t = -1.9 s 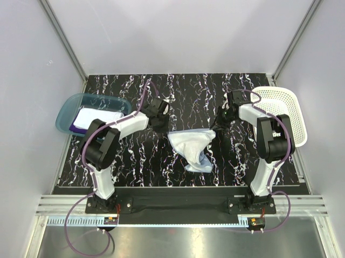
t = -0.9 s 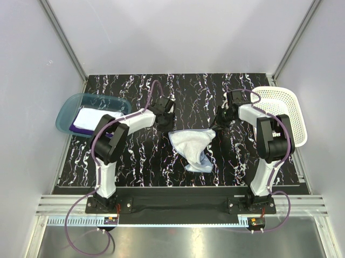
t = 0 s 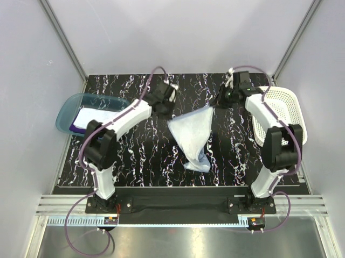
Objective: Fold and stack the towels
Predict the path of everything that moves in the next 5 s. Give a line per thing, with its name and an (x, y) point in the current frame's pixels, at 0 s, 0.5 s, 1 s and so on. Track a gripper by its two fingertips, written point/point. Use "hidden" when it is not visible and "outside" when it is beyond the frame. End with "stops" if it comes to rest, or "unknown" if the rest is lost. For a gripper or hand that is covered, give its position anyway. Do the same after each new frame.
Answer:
blue and white bear towel: (193, 135) (192, 110) (197, 122) (193, 125) (186, 122) (186, 128) (187, 132) (188, 136) stops
left gripper: (167, 121)/(169, 120) (161, 89)/(162, 88) (159, 97)/(160, 95) (160, 82)/(162, 81) (159, 87)/(161, 86) (157, 105)/(159, 104) (159, 123)/(161, 122) (161, 141)/(163, 140) (164, 145)/(166, 143) (163, 149)/(168, 147) (164, 149)/(169, 148)
right gripper: (210, 105)/(212, 106) (217, 85)/(218, 87) (226, 99)/(227, 101) (215, 81)/(216, 83) (200, 83)/(201, 85) (201, 98)/(203, 100) (205, 117)/(207, 118) (209, 136)/(211, 137) (212, 141)/(214, 143) (213, 145)/(216, 147) (211, 144)/(214, 147)

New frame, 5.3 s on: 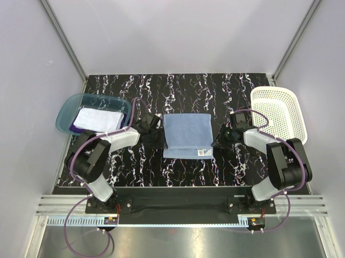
left gripper: (163, 149)/(168, 148) (163, 149)/(167, 148) (163, 149)/(167, 147) (164, 148)/(167, 147) (164, 147)/(166, 146) (164, 146)/(165, 145) (163, 142)/(165, 141) (162, 143)/(164, 142) (162, 150)/(164, 149) stops
right gripper: (211, 145)/(214, 147) (211, 145)/(214, 147) (211, 145)/(214, 147) (211, 145)/(214, 147) (211, 145)/(213, 147) (211, 144)/(213, 146) (213, 138)/(216, 140) (212, 140)/(216, 142) (209, 148)/(213, 150) stops

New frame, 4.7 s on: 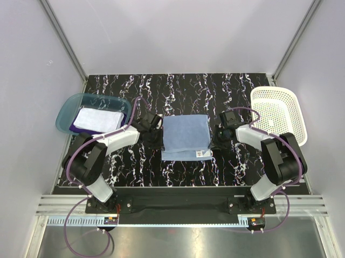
blue and white bear towel: (186, 138) (186, 138) (186, 138) (186, 137) (186, 140) (187, 145) (187, 147) (186, 151) stops
left gripper: (162, 150)/(164, 149) (162, 150)/(164, 149) (162, 150)/(164, 149) (164, 147)/(165, 146) (163, 142)/(164, 141) (161, 155)/(163, 154) (159, 160)/(161, 159) (157, 165)/(160, 164) (159, 151)/(163, 150) (162, 137)/(167, 136) (163, 134)/(168, 133)
right gripper: (208, 147)/(211, 149) (209, 146)/(211, 148) (209, 145)/(210, 146) (208, 142)/(210, 144) (209, 140)/(211, 141) (211, 153)/(212, 154) (211, 161)/(213, 162) (210, 168)/(213, 169) (210, 164)/(213, 166) (210, 161)/(213, 163) (205, 141)/(210, 142)

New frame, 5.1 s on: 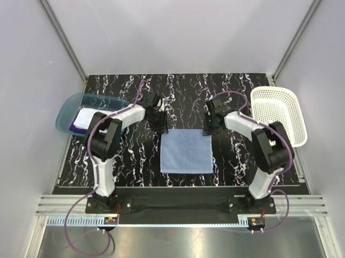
blue and white bear towel: (187, 151) (190, 147) (190, 147) (190, 147) (190, 147) (190, 147) (190, 147) (190, 147) (190, 147) (190, 146) (189, 142)
left gripper: (163, 134)/(168, 133) (163, 131)/(168, 130) (162, 125)/(167, 126) (163, 127)/(167, 128) (163, 126)/(166, 127) (163, 126)/(167, 127) (164, 124)/(169, 125) (164, 126)/(168, 126) (163, 127)/(166, 127) (163, 126)/(166, 127) (163, 121)/(165, 121)
right gripper: (203, 135)/(209, 134) (206, 131)/(211, 131) (208, 122)/(213, 122) (206, 125)/(210, 124) (208, 125)/(211, 125) (209, 126)/(212, 126) (208, 125)/(211, 125) (208, 123)/(212, 123) stops

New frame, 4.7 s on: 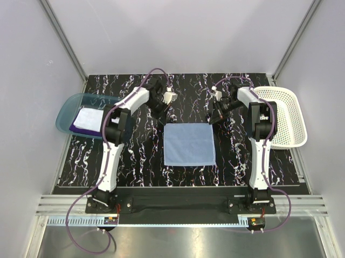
blue and white bear towel: (189, 145) (188, 139) (188, 138) (188, 141) (188, 144) (187, 146) stops
left gripper: (163, 125)/(165, 125) (162, 119)/(164, 119) (161, 119)/(163, 119) (161, 129)/(162, 129) (160, 139)/(162, 139) (159, 147)/(161, 147) (158, 155)/(163, 148) (161, 152)/(165, 152) (165, 147)/(171, 148) (168, 142)/(174, 143) (162, 146)/(169, 146)
right gripper: (209, 124)/(211, 124) (210, 119)/(212, 119) (211, 118)/(212, 119) (212, 127)/(214, 128) (212, 136)/(214, 137) (212, 143)/(213, 144) (210, 149)/(215, 149) (210, 144)/(215, 145) (208, 143)/(213, 145) (207, 143)/(212, 144) (210, 147)/(215, 148)

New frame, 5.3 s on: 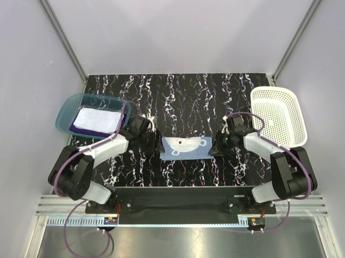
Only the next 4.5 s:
blue and white bear towel: (187, 148) (187, 149) (187, 149) (186, 149) (175, 146) (141, 134) (123, 128) (109, 124) (103, 122) (103, 122)
left gripper: (158, 153)/(164, 152) (159, 159)/(164, 158) (160, 152)/(168, 151) (161, 151)/(168, 149) (153, 146)/(155, 145) (125, 127)/(127, 126) (107, 118)/(110, 117) (92, 112)/(95, 111) (90, 103)/(95, 102) (109, 92)/(113, 78)
right gripper: (209, 154)/(214, 155) (208, 154)/(213, 156) (207, 150)/(214, 152) (206, 143)/(214, 145) (204, 137)/(214, 141) (205, 135)/(215, 139) (203, 131)/(214, 135) (202, 128)/(213, 132) (203, 126)/(213, 130) (205, 122)/(215, 126)

